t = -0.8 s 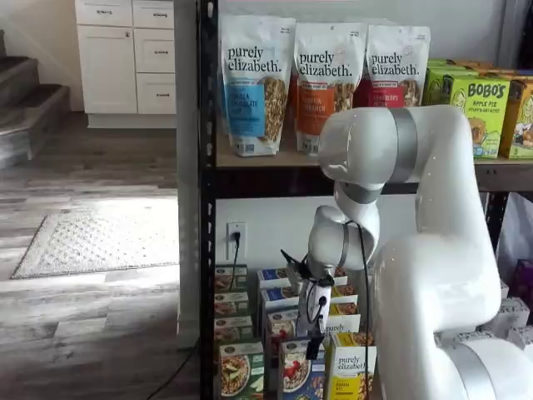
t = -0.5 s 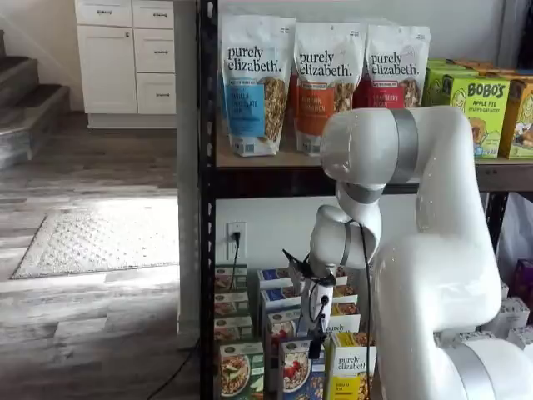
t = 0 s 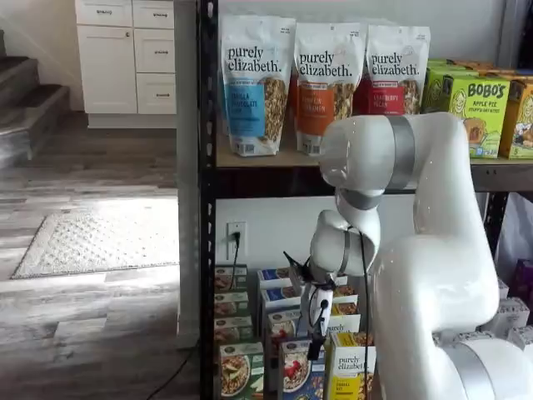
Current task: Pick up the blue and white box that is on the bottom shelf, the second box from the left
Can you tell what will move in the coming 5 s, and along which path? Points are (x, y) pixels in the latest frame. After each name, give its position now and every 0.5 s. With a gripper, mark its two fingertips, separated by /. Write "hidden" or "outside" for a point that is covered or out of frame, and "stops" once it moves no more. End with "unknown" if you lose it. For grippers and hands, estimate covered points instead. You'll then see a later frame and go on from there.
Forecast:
gripper: (312, 359)/(312, 346) (311, 362)/(311, 348) (310, 364)/(311, 350) (309, 366)/(310, 352) (308, 367)/(309, 354) (308, 369)/(309, 356) (309, 370)/(309, 358) (309, 372)/(309, 360) stops

